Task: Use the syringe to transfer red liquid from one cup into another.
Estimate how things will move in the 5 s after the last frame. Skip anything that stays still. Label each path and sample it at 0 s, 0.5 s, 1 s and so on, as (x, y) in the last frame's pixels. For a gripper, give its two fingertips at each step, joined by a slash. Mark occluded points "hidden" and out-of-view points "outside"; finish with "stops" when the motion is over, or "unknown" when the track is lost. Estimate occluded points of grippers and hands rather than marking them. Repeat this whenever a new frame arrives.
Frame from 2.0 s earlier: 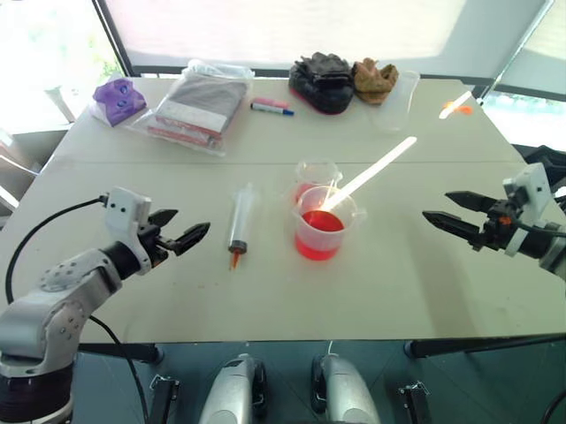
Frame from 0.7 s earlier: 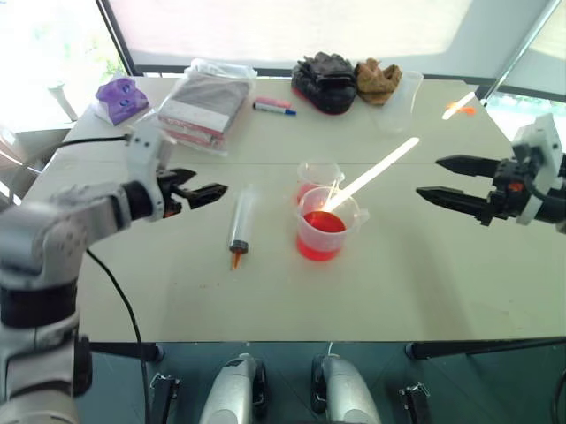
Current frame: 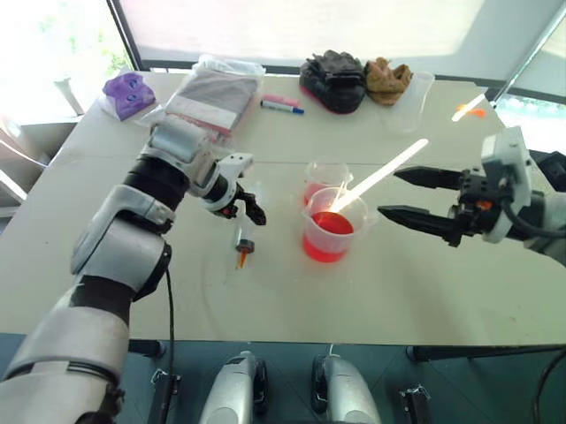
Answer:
clear syringe with orange tip: (249, 222) (251, 221) (250, 217) (301, 100) (350, 126) (349, 122) (350, 115) (364, 126) (362, 151) (362, 162) (350, 175)
left gripper: (264, 223)/(247, 210) (266, 215)/(247, 206) (267, 208)/(250, 200) (318, 96)/(302, 84) (369, 129)/(348, 112) (367, 123)/(346, 107) (369, 114)/(346, 98) (385, 125)/(361, 107) (382, 149)/(357, 132) (382, 161)/(358, 142) (370, 177)/(347, 157)
right gripper: (377, 208)/(394, 173) (378, 206)/(398, 172) (378, 205)/(398, 172) (440, 84)/(485, 51) (384, 87)/(420, 35) (383, 86)/(420, 33) (386, 78)/(424, 24) (400, 62)/(440, 3) (402, 82)/(443, 22) (384, 109)/(417, 52) (366, 127)/(391, 78)

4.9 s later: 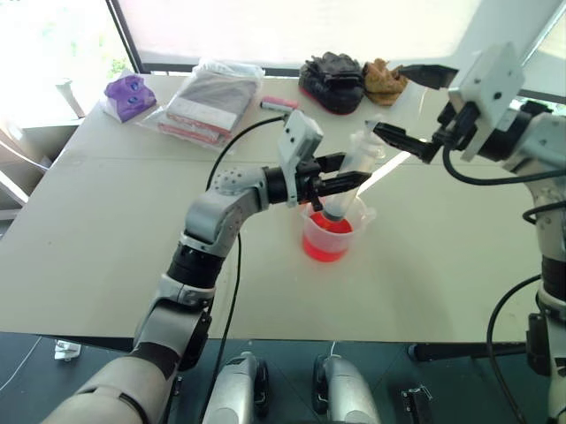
clear syringe with orange tip: (351, 173) (347, 183) (344, 184) (344, 181) (346, 179) (352, 157) (351, 102) (348, 59) (348, 98) (346, 118) (346, 122)
left gripper: (371, 175)/(348, 155) (366, 185)/(343, 165) (361, 188)/(339, 168) (358, 189)/(337, 169) (360, 190)/(338, 171) (368, 168)/(344, 149) (370, 110)/(343, 94) (370, 54)/(342, 41) (365, 100)/(343, 85) (362, 125)/(342, 109) (360, 130)/(341, 114)
right gripper: (366, 125)/(396, 70) (364, 139)/(370, 113) (359, 138)/(358, 126) (356, 129)/(359, 119) (359, 126)/(367, 110) (388, 150)/(418, 108) (421, 132)/(465, 87) (425, 96)/(476, 50) (387, 67)/(436, 16) (367, 61)/(403, 16) (363, 66)/(376, 43)

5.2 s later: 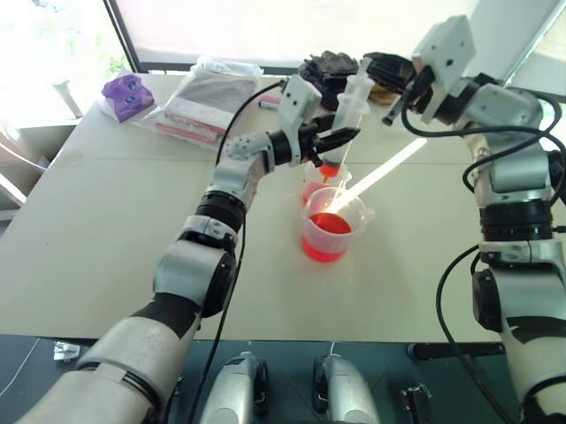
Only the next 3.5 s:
clear syringe with orange tip: (346, 123) (343, 128) (340, 132) (335, 125) (316, 96) (250, 140) (239, 242) (238, 238)
left gripper: (360, 130)/(341, 115) (359, 131)/(340, 116) (356, 132)/(337, 117) (352, 124)/(332, 109) (332, 93)/(311, 80) (265, 131)/(247, 124) (259, 232)/(241, 223) (253, 225)/(236, 219)
right gripper: (363, 66)/(364, 56) (355, 78)/(358, 68) (349, 86)/(353, 77) (350, 90)/(362, 74) (371, 109)/(405, 70) (378, 164)/(398, 122) (333, 251)/(336, 208) (333, 246)/(340, 206)

